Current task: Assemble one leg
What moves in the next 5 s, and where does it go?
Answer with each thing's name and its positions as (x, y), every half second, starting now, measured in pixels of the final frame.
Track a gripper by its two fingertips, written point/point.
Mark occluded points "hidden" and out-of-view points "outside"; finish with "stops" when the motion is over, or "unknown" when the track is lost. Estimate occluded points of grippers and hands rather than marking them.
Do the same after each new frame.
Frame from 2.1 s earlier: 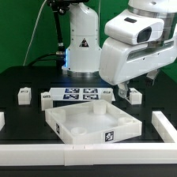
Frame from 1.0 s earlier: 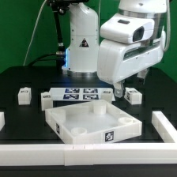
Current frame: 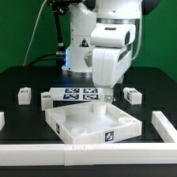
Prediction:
white square tabletop: (93, 122) (93, 122) (93, 122) (93, 122) (93, 122) (92, 122) (91, 122) (100, 124) (115, 128) (124, 129) (125, 129)
gripper: (108, 102)/(112, 93) (103, 105)/(97, 95) (102, 106)/(97, 96) (90, 110)/(79, 99) (84, 112)/(75, 101) (80, 108)/(78, 106) (80, 108)/(79, 106) (93, 108)/(93, 107) (114, 112)/(114, 111) (120, 113)/(120, 112) (122, 118)/(118, 108)

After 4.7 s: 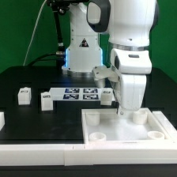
white table leg with tags: hidden hidden hidden (133, 96) (133, 96) (133, 96) (133, 96) (133, 96) (133, 96) (130, 96) (129, 93)
gripper: (121, 115)/(119, 110) (122, 119)/(117, 107) (121, 106)/(118, 97) (121, 95)/(120, 87) (116, 93)/(130, 88) (123, 92)/(144, 90) (121, 91)/(141, 88) (120, 92)/(139, 91) (119, 95)/(138, 94) (122, 95)/(136, 94) (125, 95)/(133, 94)

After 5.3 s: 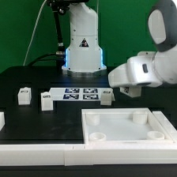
white table leg with tags: (130, 89) (131, 77) (133, 75) (137, 73) (142, 76) (148, 81) (155, 86) (160, 87) (157, 92) (158, 95) (159, 108)
gripper: (126, 86)/(135, 85) (127, 75)/(136, 75) (130, 80)/(139, 79) (134, 68)/(145, 70) (141, 70)/(152, 70) (145, 82)/(157, 82) (146, 83)/(159, 83) (151, 85)/(163, 84) (148, 88)/(160, 87) (149, 92)/(161, 91) (150, 105)/(163, 103)

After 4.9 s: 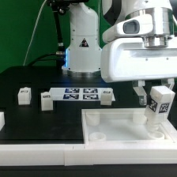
white table leg with tags: (159, 107) (160, 109) (164, 113) (164, 112) (160, 113) (160, 115) (155, 116) stops
gripper: (149, 104)/(162, 103) (150, 105)/(163, 104) (155, 108)/(168, 107) (155, 108)/(168, 107) (150, 108)/(162, 107) (149, 112)/(162, 111) (143, 114)/(167, 112) (141, 112)/(168, 110) (144, 106)/(170, 104) (140, 111)/(166, 107) (141, 112)/(167, 108)

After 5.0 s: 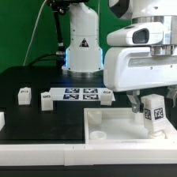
gripper: (141, 112)/(167, 108) (148, 111)/(161, 109) (150, 109)/(166, 110) (152, 108)/(166, 110) (145, 107)/(175, 111) (142, 109)/(175, 107) (145, 110)/(170, 107) (149, 108)/(165, 108) (150, 107)/(164, 110) (148, 106)/(173, 111) (145, 108)/outside

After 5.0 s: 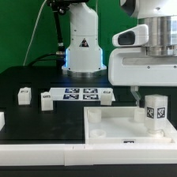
gripper: (145, 108)/outside (146, 109)/outside (150, 109)/(170, 107) (149, 107)/(164, 109) (149, 108)/(165, 112) (146, 108)/outside (145, 110)/outside (142, 113)/(168, 108) (148, 112)/(160, 109) (147, 110)/(162, 111) (154, 109)/(166, 113)

